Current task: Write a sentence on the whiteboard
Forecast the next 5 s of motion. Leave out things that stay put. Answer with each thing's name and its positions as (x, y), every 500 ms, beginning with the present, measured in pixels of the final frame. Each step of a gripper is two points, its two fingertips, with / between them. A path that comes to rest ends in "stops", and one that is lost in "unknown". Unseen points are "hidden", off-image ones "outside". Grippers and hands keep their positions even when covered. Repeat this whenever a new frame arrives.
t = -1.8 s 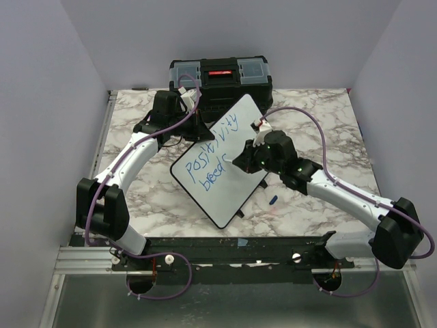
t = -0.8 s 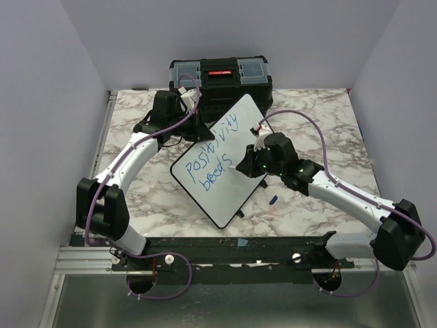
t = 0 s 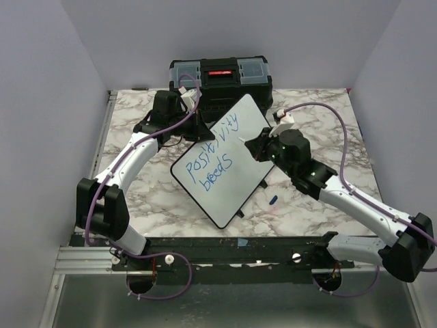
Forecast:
white marker: (249, 146) (251, 154) (248, 151) (246, 151) (249, 156) (249, 161) (246, 155) (243, 148) (243, 145) (247, 145) (251, 144)
robot's right gripper: (247, 142)/(248, 142) (249, 152)/(250, 152) (243, 147)/(245, 147) (243, 148)/(244, 147) (245, 154)/(247, 154) (246, 160)/(247, 159) (244, 159)/(245, 159) (241, 142)/(243, 142) (240, 145)/(241, 145) (243, 144)/(244, 144) (251, 141)/(252, 141)

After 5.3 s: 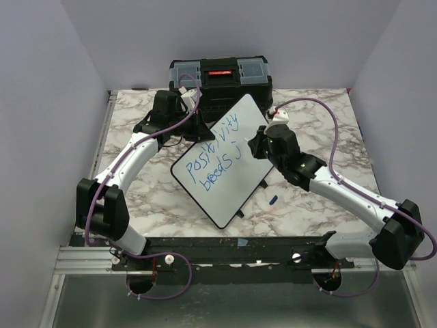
robot's right gripper: (250, 142)/(252, 142) (248, 145)/(250, 145) (245, 147)/(247, 146) (245, 149)/(246, 149) (246, 150)/(248, 150) (248, 150)/(250, 150) (248, 146)/(249, 146) (246, 144)/(247, 144) (248, 138)/(249, 138) (248, 139)/(250, 139) (248, 135)/(250, 135)

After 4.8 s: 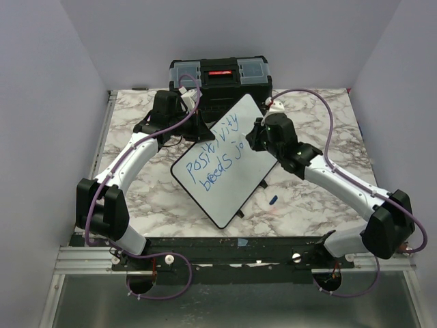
white marker: (251, 138) (251, 138) (251, 139) (255, 146) (257, 148) (255, 144) (255, 142) (256, 141) (257, 143) stops
robot's right gripper: (249, 136)/(250, 136) (248, 134)/(249, 134) (247, 137)/(249, 137) (252, 146)/(253, 146) (254, 148)/(256, 148) (252, 141)/(254, 141) (252, 141)/(254, 141) (253, 140)/(255, 140) (254, 142)/(256, 142) (253, 145)/(254, 145) (252, 146)/(253, 146)

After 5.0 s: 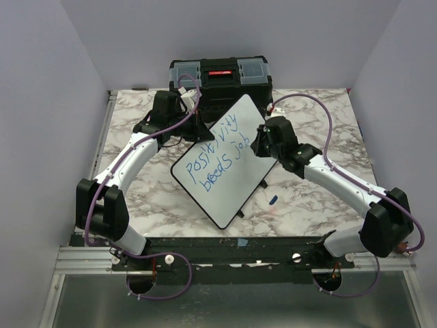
white marker: (255, 146) (264, 135) (267, 136) (267, 143) (268, 148) stops
robot's left gripper: (214, 137)/(214, 137) (214, 137)/(214, 137) (214, 137)/(214, 137) (214, 137)/(215, 137) (212, 137)/(214, 137) (210, 137)/(214, 138) (209, 138)/(216, 139) (208, 138)/(216, 139) (204, 131)/(215, 132) (202, 126)/(212, 128) (202, 126)/(213, 128)
robot's right gripper: (252, 146)/(253, 146) (259, 134)/(261, 134) (265, 132)/(266, 132) (266, 139)/(268, 139) (266, 145)/(267, 145) stops

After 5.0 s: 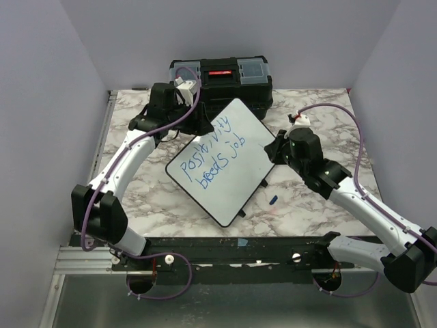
white marker: (268, 150) (283, 140) (296, 131) (307, 122) (312, 117) (313, 117) (313, 117) (313, 118) (306, 120) (284, 127) (260, 131)
blue marker cap: (273, 200) (273, 200) (273, 200) (273, 200) (273, 200) (273, 200) (272, 201) (272, 181) (248, 145) (233, 125) (227, 111)
robot's left gripper: (202, 126)/(213, 128) (230, 159)/(240, 166) (257, 187)/(265, 194) (271, 191)/(279, 198) (274, 196)/(280, 203) (274, 196)/(278, 199) (278, 199)/(278, 199) (281, 175)/(281, 175) (248, 136)/(248, 136) (230, 117)/(230, 117) (224, 104)/(224, 104)
robot's right gripper: (267, 147)/(269, 147) (287, 131)/(289, 131) (296, 127)/(297, 127) (309, 117)/(311, 117) (313, 113)/(314, 113) (312, 112)/(314, 113) (311, 114)/(313, 114) (313, 113)/(315, 114) (307, 116)/(309, 116) (282, 123)/(284, 123) (255, 128)/(256, 127)

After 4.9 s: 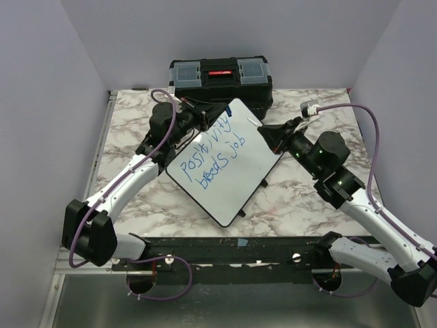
white marker: (263, 131) (249, 133) (245, 130) (243, 129) (241, 128) (239, 127) (237, 125) (235, 123) (234, 121) (232, 119) (231, 117)
blue marker cap: (228, 111) (223, 112) (222, 116) (222, 117) (222, 117) (222, 116) (220, 115) (220, 114) (220, 115) (219, 113) (219, 110)
robot's left gripper: (225, 104)/(225, 104) (220, 107)/(220, 107) (218, 112)/(218, 112) (218, 113)/(218, 113) (218, 114)/(218, 114) (219, 114)/(219, 114) (217, 113)/(217, 113) (216, 112)/(216, 112) (217, 114)/(217, 114) (217, 113)/(217, 113) (213, 110)/(213, 110)
robot's right gripper: (260, 127)/(261, 126) (247, 130)/(248, 129) (242, 127)/(243, 126) (240, 126)/(241, 125) (238, 126)/(240, 125) (237, 126)/(238, 125) (235, 122)/(236, 121) (233, 119)/(234, 119) (231, 118)/(232, 118) (230, 117)/(231, 117) (227, 115)/(228, 114)

